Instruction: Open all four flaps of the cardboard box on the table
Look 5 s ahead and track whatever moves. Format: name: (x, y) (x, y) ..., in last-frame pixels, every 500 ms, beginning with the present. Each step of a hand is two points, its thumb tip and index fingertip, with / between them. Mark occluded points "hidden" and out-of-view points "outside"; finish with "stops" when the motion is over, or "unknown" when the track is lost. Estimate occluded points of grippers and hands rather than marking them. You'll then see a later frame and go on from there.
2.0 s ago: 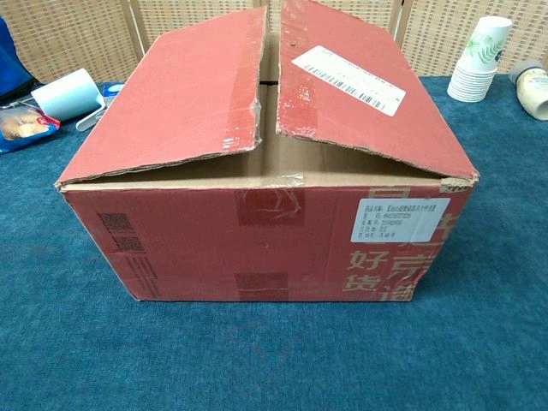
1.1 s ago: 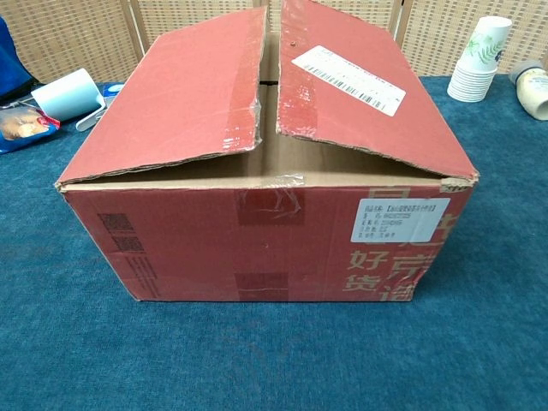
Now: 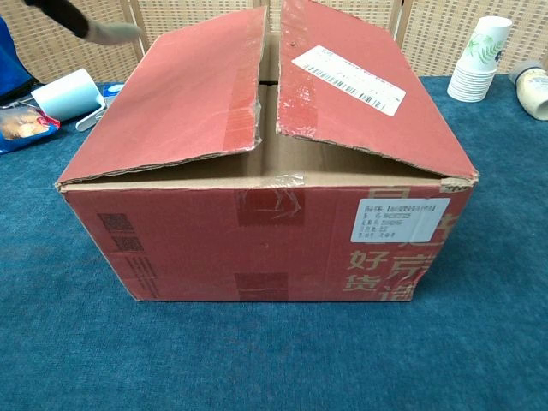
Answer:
red cardboard flap with barcode label: (360, 90) (360, 90) (360, 90) (390, 67) (441, 50) (478, 57) (495, 96) (473, 143) (469, 152) stops
left robot hand: (140, 32)/(158, 0) (232, 53)/(244, 0) (289, 58)/(295, 0) (341, 17)/(347, 0) outside outside outside outside outside outside outside

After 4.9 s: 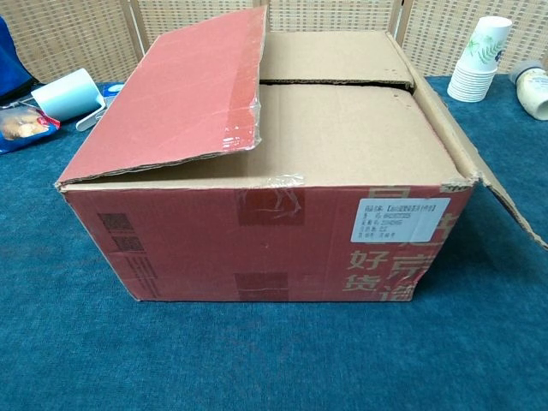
plain red cardboard flap: (184, 101) (184, 101) (184, 101) (184, 101) (184, 101) (184, 101) (184, 101) (184, 101) (184, 101) (180, 91) (156, 76)
right robot hand: outside outside outside (509, 98)/(540, 0) (421, 98)/(432, 0) (358, 96)/(365, 0) (306, 81)/(311, 0) (305, 80)/(309, 0) (281, 86)/(288, 0) (244, 76)/(253, 0) (198, 49)/(209, 0)

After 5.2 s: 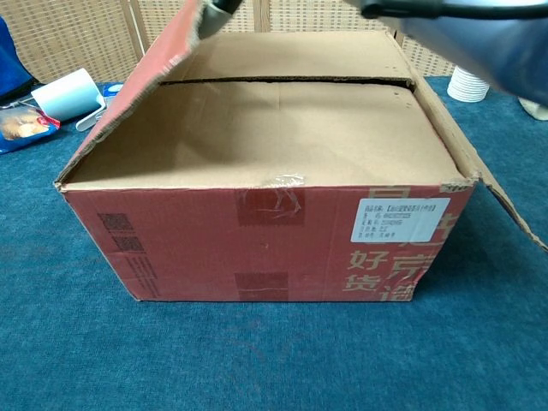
plain red cardboard flap: (146, 70) (96, 54) (65, 56) (51, 63) (48, 83) (55, 110) stops

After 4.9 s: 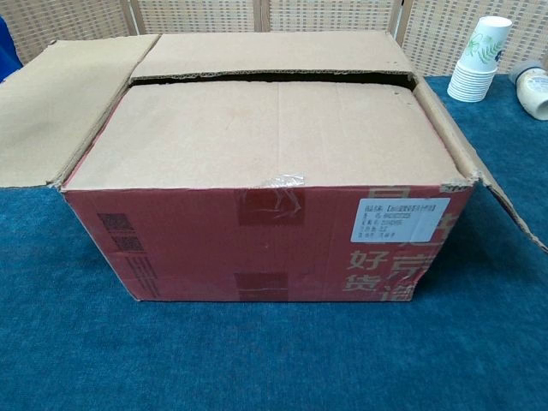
brown cardboard flap: (272, 53) (272, 53) (272, 53) (272, 46) (271, 10) (273, 4) (274, 3) (274, 10) hidden hidden hidden
left robot hand: outside (104, 63)/(116, 0) (186, 83)/(191, 0) (208, 70)/(211, 0) (202, 14)/(205, 0) outside outside outside outside (144, 33)/(188, 0) (164, 62)/(210, 15)

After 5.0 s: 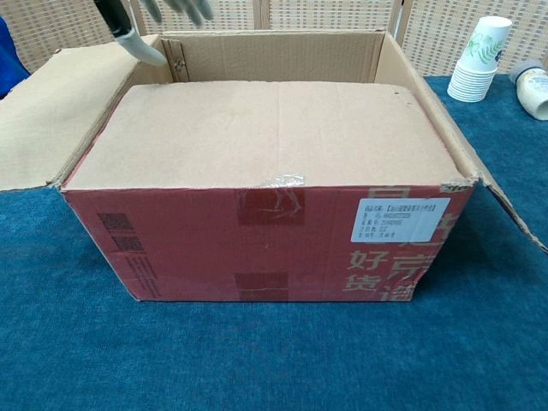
brown cardboard flap: (266, 136) (266, 136) (266, 136) (267, 129) (267, 103) (265, 86) (265, 74) (266, 69) (268, 83) (269, 160) (267, 305)
left robot hand: (164, 62)/(210, 15) (198, 77)/(241, 43) (213, 91)/(258, 60) (221, 85)/(270, 58) (233, 41)/(285, 19) outside outside outside outside (248, 7)/(414, 15) (211, 40)/(367, 10)

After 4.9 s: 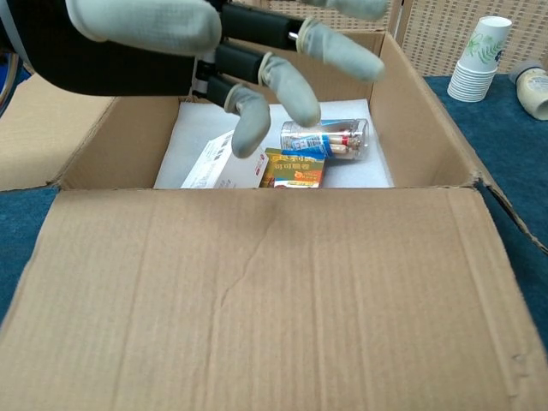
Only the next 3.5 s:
left robot hand: (214, 34)/(383, 9) (199, 62)/(305, 15) (114, 32)/(190, 0) (37, 10)/(111, 0) outside outside outside outside

